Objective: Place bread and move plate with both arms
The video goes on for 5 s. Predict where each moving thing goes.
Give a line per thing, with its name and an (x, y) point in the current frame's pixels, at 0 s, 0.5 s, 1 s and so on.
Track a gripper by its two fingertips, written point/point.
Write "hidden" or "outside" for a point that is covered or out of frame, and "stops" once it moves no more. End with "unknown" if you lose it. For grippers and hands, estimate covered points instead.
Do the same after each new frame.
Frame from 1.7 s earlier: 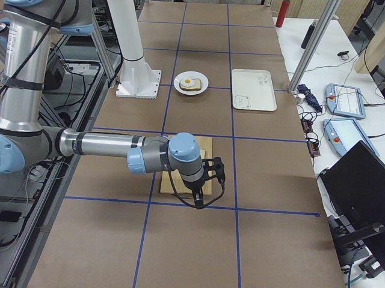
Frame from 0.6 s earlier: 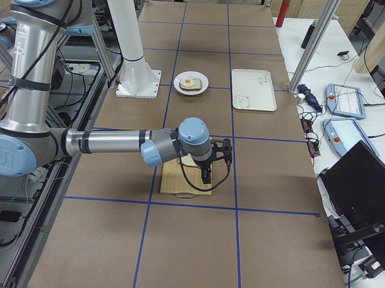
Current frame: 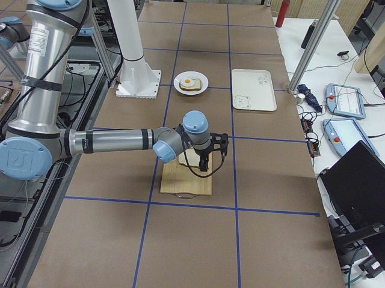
plain bread slice: (191, 158) (191, 158) (191, 158) (191, 158) (191, 157) (191, 154) hidden hidden hidden hidden (193, 74)
robot's right gripper: (208, 151)/(207, 169) (205, 156)/(204, 170) (203, 158)/(202, 170) (200, 161)/(199, 171) (199, 164)/(199, 167) (198, 161)/(198, 162) (201, 153)/(201, 154) (211, 136)/(211, 137) (223, 106)/(223, 107) (217, 84)/(217, 84) (201, 73)/(201, 73)

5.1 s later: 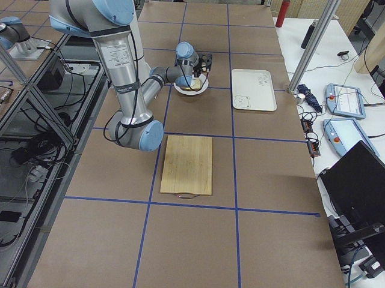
plain bread slice: (193, 74) (191, 77) (189, 81) stops
robot's left gripper: outside outside outside outside outside (223, 21)/(220, 21) (211, 44)/(209, 43) (199, 60)/(198, 59) (188, 70)/(187, 69) (184, 75)/(183, 73) (183, 75)/(183, 74)
robot's right gripper: (197, 74)/(197, 74) (194, 83)/(194, 83) (195, 85)/(195, 87) (210, 79)/(209, 91) (228, 99)/(228, 113) (227, 151)/(231, 168) (210, 184)/(212, 205) (198, 190)/(199, 212) (196, 192)/(198, 213) stops

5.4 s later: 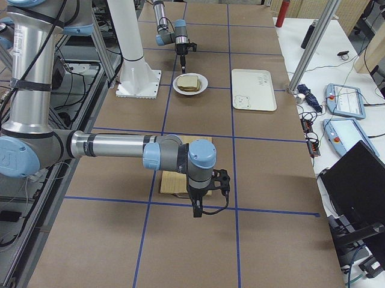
plain bread slice: (188, 82) (188, 82) (188, 83) (188, 83) (188, 83) (189, 82) (194, 81) (218, 75) (237, 74) (249, 79) (257, 82)
white round plate: (190, 84) (190, 85) (190, 85) (190, 85) (191, 85) (192, 84) (196, 83) (219, 76) (236, 75) (248, 79) (257, 83)
bread slice with fried egg: (189, 85) (189, 86) (189, 86) (189, 86) (190, 86) (191, 86) (195, 85) (219, 78) (237, 77) (249, 81) (257, 84)
robot's left gripper: (184, 76)/(184, 75) (188, 75)/(188, 74) (190, 76)/(190, 75) (191, 79)/(191, 78) (191, 80)/(191, 80) (191, 79)/(191, 79) (193, 75)/(193, 75) (209, 69)/(209, 69) (234, 69)/(234, 69) (245, 74)/(245, 73) (246, 77)/(247, 77)

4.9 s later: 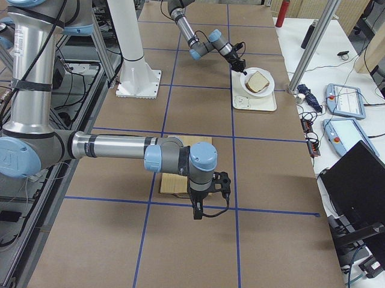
robot's left gripper: (246, 76)/(247, 76) (246, 78)/(247, 77) (240, 74)/(245, 71) (231, 68)/(234, 69) (230, 48)/(227, 56) (234, 22)/(229, 30) (228, 4)/(224, 10) outside/(218, 5) outside stops

